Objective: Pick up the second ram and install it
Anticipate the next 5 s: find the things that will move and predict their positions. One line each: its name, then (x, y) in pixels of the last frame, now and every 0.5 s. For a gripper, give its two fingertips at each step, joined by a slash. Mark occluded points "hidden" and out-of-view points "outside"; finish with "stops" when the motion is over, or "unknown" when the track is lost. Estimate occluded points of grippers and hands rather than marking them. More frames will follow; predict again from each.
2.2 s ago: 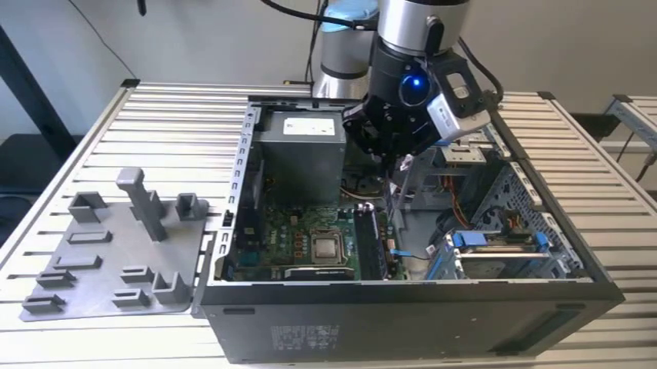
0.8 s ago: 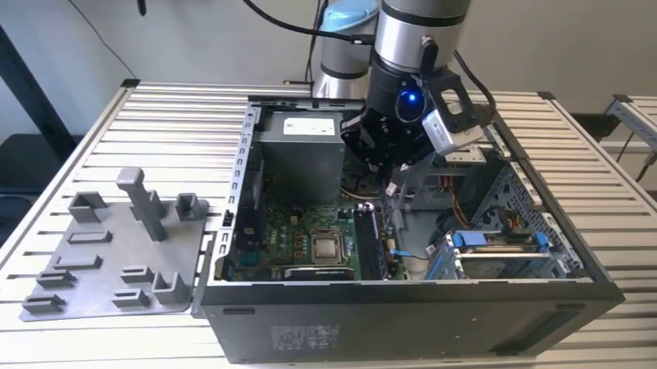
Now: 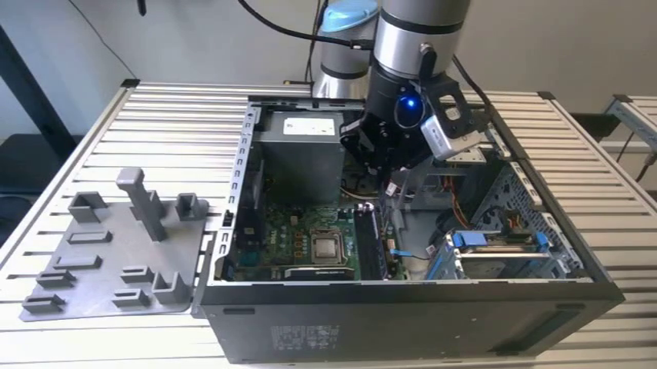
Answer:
RAM stick: (383, 205) (382, 208) (381, 212) (380, 215) (379, 219) (379, 222) (378, 226) (377, 230) (375, 233) (373, 236) (371, 238)
gripper: (382, 184)/(379, 184) (381, 188)/(378, 188) (380, 191)/(377, 191) (379, 195)/(376, 195) (379, 199)/(376, 199) (377, 205)/(375, 204) (376, 209)/(373, 209) (376, 214)/(373, 214) (374, 218)/(372, 218) (372, 222)/(370, 222) (370, 226)/(368, 226)

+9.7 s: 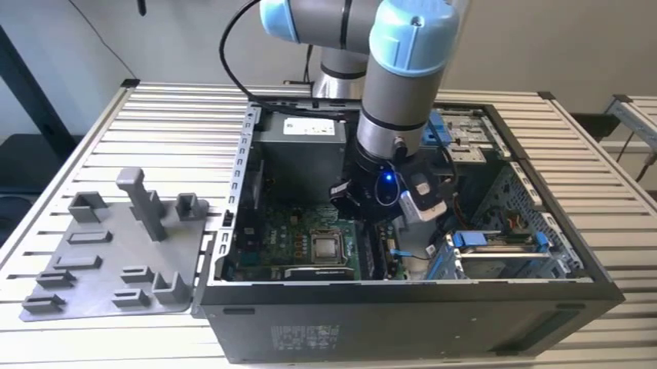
gripper: (368, 231)/(365, 231) (368, 232)/(365, 232) (367, 234)/(364, 234) (367, 234)/(364, 234) (369, 234)/(362, 234) (371, 226)/(364, 226) (373, 221)/(365, 221) (369, 220)/(369, 220) stops

